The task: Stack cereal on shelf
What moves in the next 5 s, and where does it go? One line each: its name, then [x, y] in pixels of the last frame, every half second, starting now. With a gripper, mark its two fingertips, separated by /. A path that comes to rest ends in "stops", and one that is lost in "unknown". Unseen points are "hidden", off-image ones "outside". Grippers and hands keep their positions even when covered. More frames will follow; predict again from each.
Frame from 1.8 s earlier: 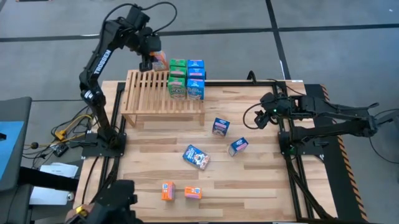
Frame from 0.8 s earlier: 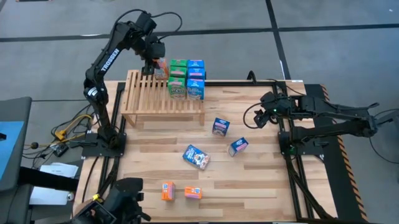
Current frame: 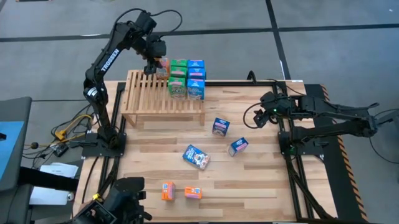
robot's left gripper: [163, 60]/[162, 67] [163, 59]/[163, 66] [163, 57]/[163, 67] [163, 54]/[164, 66] [161, 51]/[162, 64] [159, 58]/[161, 73] [156, 109]/[158, 122] [162, 153]/[169, 166] [166, 175]/[174, 188] [162, 189]/[175, 196] [162, 192]/[175, 198]
robot's right gripper: [254, 112]/[260, 106] [254, 112]/[260, 106] [254, 112]/[260, 106] [253, 113]/[260, 107] [253, 113]/[260, 107] [253, 113]/[260, 107] [253, 114]/[260, 108] [252, 117]/[258, 110] [252, 118]/[258, 111] [252, 119]/[258, 112] [252, 122]/[257, 114]

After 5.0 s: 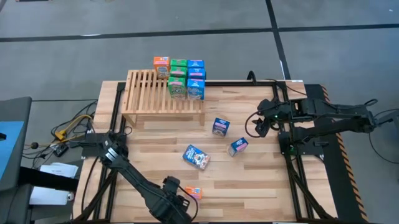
orange cereal box: hidden hidden hidden hidden [182, 105] [158, 71] [156, 69] [155, 68] [157, 74] stops
robot's left gripper: [162, 192]/[175, 198] [166, 187]/[176, 192] [173, 187]/[180, 193] [186, 161]/[192, 168] [174, 102]/[180, 109] [145, 64]/[152, 70] [144, 59]/[148, 67] [148, 62]/[150, 70] [152, 70]/[152, 78] [157, 70]/[157, 78] [158, 71]/[157, 78]
robot's right gripper: [252, 122]/[257, 114] [252, 124]/[256, 116] [252, 124]/[256, 116] [252, 124]/[256, 116] [251, 124]/[256, 116] [251, 123]/[255, 115] [250, 121]/[255, 113] [251, 114]/[257, 108] [253, 109]/[259, 103] stops

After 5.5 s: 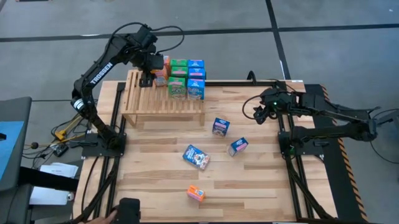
orange cereal box: [196, 193] [196, 193] [196, 193] [196, 193] [196, 193] [196, 193] [196, 193] [196, 193] [196, 194] [197, 193] [192, 176]
robot's left gripper: [157, 69]/[156, 77] [157, 65]/[157, 77] [157, 64]/[158, 76] [145, 62]/[150, 74] [144, 89]/[147, 93] [174, 145]/[174, 149] [198, 171]/[194, 179] [204, 189]/[196, 203] [201, 184]/[195, 199] [199, 181]/[193, 196] [199, 185]/[195, 195]
robot's right gripper: [253, 109]/[260, 103] [253, 109]/[260, 103] [253, 109]/[260, 103] [253, 109]/[260, 103] [253, 109]/[260, 103] [253, 112]/[258, 105] [251, 116]/[256, 109] [249, 121]/[254, 113] [248, 126]/[252, 118] stops

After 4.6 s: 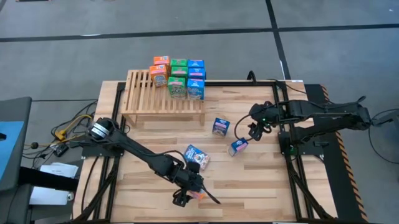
orange cereal box: [197, 192] [190, 171] [184, 150] [172, 125] [159, 101] [158, 88] stops
robot's left gripper: [198, 183]/[193, 197] [199, 185]/[196, 194] [196, 175]/[194, 183] [172, 119]/[173, 127] [156, 94]/[159, 101] [155, 79]/[157, 86] [160, 81]/[161, 88] [160, 79]/[161, 86] [159, 77]/[161, 87] [157, 69]/[160, 80] [143, 63]/[148, 73]

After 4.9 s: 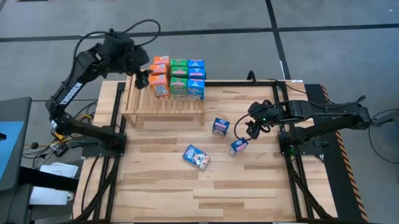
robot's left gripper: [149, 59]/[153, 70] [140, 76]/[142, 79] [143, 66]/[143, 66] [147, 66]/[147, 66] [152, 66]/[152, 66] [142, 69]/[142, 69] [146, 71]/[146, 71] [152, 70]/[152, 70] [156, 72]/[156, 72] [148, 79]/[148, 79] [145, 81]/[145, 81]

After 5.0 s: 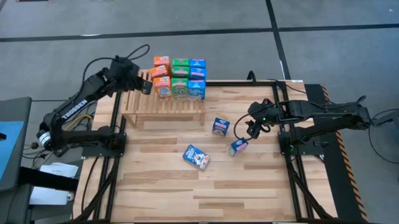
dark blue cereal box: [221, 127] [221, 127] [221, 127] [221, 127] [221, 127] [220, 128] [218, 127] [213, 125] stops
robot's left gripper: [145, 81]/[145, 81] [144, 79]/[144, 79] [142, 96]/[142, 96] [155, 113]/[155, 113] [171, 122]/[172, 125] [177, 122]/[179, 129] [184, 117]/[186, 124] [202, 112]/[204, 126] [211, 117]/[211, 132] stops
robot's right gripper: [245, 123]/[250, 115] [245, 123]/[250, 115] [245, 123]/[249, 114] [232, 127]/[235, 117] [225, 132]/[228, 119] [222, 134]/[225, 124] [221, 132]/[222, 125] [216, 130]/[216, 122] [217, 131]/[218, 123] [216, 131]/[216, 124] [214, 130]/[214, 123]

